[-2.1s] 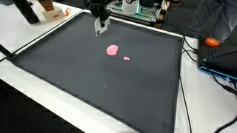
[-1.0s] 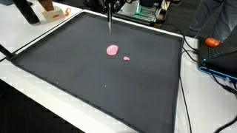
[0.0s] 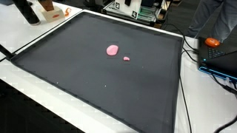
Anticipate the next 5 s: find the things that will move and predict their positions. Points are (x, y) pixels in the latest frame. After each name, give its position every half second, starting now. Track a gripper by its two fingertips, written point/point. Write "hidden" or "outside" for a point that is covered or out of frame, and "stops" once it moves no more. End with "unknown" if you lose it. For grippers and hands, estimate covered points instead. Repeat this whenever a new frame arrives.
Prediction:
white dough scraper with markers: (128, 6) (131, 3) (130, 5) (128, 14) (124, 26) (120, 32) (115, 38) (114, 40) (114, 41) (113, 42) (115, 44)
gripper: (127, 5)/(127, 4) (130, 1)/(130, 0) (130, 1)/(130, 1) (127, 17)/(127, 17) (124, 29)/(124, 29) (118, 35)/(119, 34) (115, 39)/(115, 38) (113, 40)/(113, 40) (112, 42)/(112, 41) (114, 43)/(114, 43) (115, 45)/(116, 44)

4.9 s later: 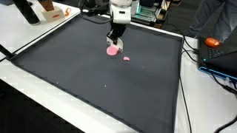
white dough scraper with markers: (115, 43) (114, 44) (112, 42) (110, 41) (109, 41) (109, 40) (111, 42) (114, 44) (115, 44) (118, 41) (122, 35)
gripper: (115, 44)/(115, 44) (115, 45)/(115, 44) (112, 43)/(113, 43) (108, 41)/(108, 41) (105, 39)/(106, 39) (108, 41)/(108, 41) (110, 43)/(111, 43) (114, 45)/(114, 45) (115, 46)/(115, 45) (116, 43)/(117, 43) (117, 35)/(118, 35)

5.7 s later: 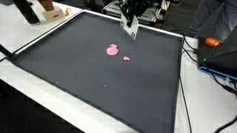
white dough scraper with markers: (129, 26) (135, 33) (140, 41) (138, 48) (136, 52) (132, 55) (128, 54) (120, 52) (113, 46) (108, 40) (102, 37)
gripper: (129, 26)/(129, 26) (135, 31)/(135, 31) (138, 39)/(139, 39) (137, 46)/(137, 46) (134, 51)/(134, 51) (131, 53)/(131, 53) (126, 52)/(127, 53) (120, 51)/(121, 51) (113, 44)/(114, 45) (108, 41)/(109, 41) (101, 39)/(101, 39)

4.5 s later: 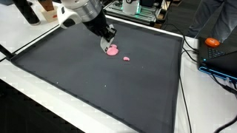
white dough scraper with markers: (107, 39) (101, 37) (96, 36) (94, 37) (96, 36) (99, 35) (104, 35) (112, 36) (121, 38) (129, 43) (133, 46)
gripper: (108, 40)/(108, 41) (101, 39)/(101, 39) (96, 37)/(96, 37) (94, 39)/(94, 39) (97, 36)/(97, 36) (99, 35)/(100, 35) (104, 34)/(105, 34) (111, 35)/(111, 35) (120, 37)/(121, 37) (128, 40)/(129, 40) (132, 44)/(133, 44)

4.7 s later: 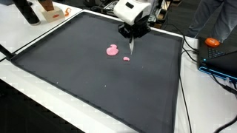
white dough scraper with markers: (131, 44) (134, 47) (129, 45) (122, 43) (115, 32) (111, 20) (111, 21) (112, 28) (113, 35) (113, 41) (112, 44)
gripper: (130, 42)/(130, 42) (133, 45)/(133, 45) (131, 45)/(132, 45) (121, 40)/(121, 40) (112, 29)/(113, 29) (109, 16)/(109, 16) (109, 14)/(110, 14) (109, 26)/(110, 26) (110, 35)/(111, 34) (111, 41)/(112, 40) (110, 44)/(111, 44)

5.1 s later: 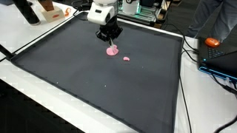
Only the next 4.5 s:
white dough scraper with markers: (112, 45) (111, 46) (111, 47) (112, 49) (113, 50) (113, 52) (114, 53) (112, 51) (110, 50) (106, 46)
gripper: (110, 45)/(111, 44) (109, 46)/(109, 45) (109, 46)/(109, 46) (109, 48)/(110, 47) (110, 50)/(111, 50) (111, 52)/(112, 52) (110, 51)/(111, 51) (109, 50)/(110, 50) (108, 48)/(108, 48) (104, 45)/(105, 45)

